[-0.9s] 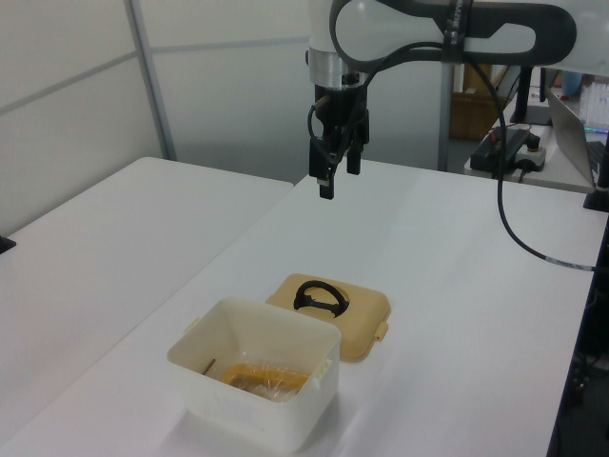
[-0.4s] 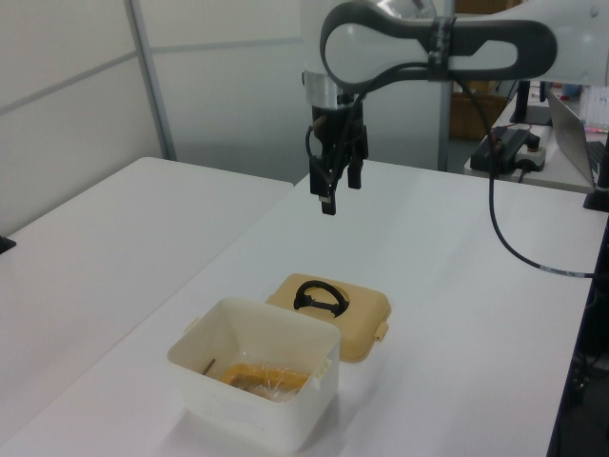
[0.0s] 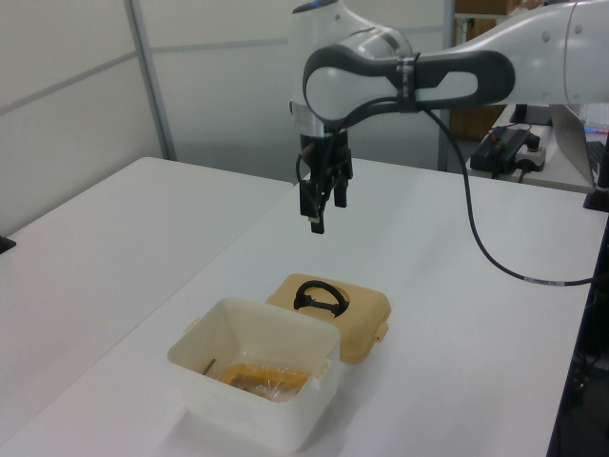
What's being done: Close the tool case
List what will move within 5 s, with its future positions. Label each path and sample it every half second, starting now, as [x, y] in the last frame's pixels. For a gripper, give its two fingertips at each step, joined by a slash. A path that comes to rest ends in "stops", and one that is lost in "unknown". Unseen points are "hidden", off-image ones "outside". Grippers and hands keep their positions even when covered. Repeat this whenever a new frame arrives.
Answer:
tan case lid with black handle: [324, 315] [324, 315] [324, 315] [324, 315] [326, 312] [325, 284] [335, 249] [323, 258] [303, 284] [278, 316] [256, 331]
gripper: [341, 207]/[320, 232] [330, 235]/[309, 261] [331, 255]/[313, 282] [332, 281]/[323, 297] [329, 289]/[327, 292] [330, 260]/[328, 263] [342, 219]/[339, 222] [336, 214]/[333, 217] [307, 251]/[304, 254] [284, 281]/[281, 285] [261, 298]/[258, 301]

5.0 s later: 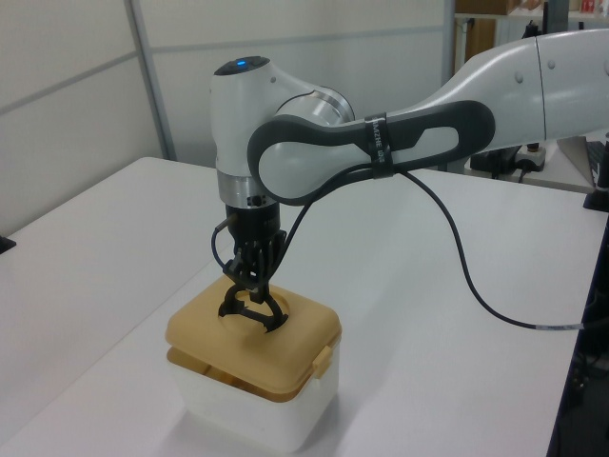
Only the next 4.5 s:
tan case lid with black handle: [254, 332] [252, 339] [252, 341] [254, 344] stops
gripper: [261, 298]/[258, 301] [258, 304]/[255, 308] [259, 305]/[255, 309] [267, 295]/[249, 313] [287, 255]/[256, 285] [345, 197]/[316, 226] [375, 177]/[348, 204] [381, 175]/[352, 201] [384, 173]/[355, 198] [386, 172]/[356, 196]

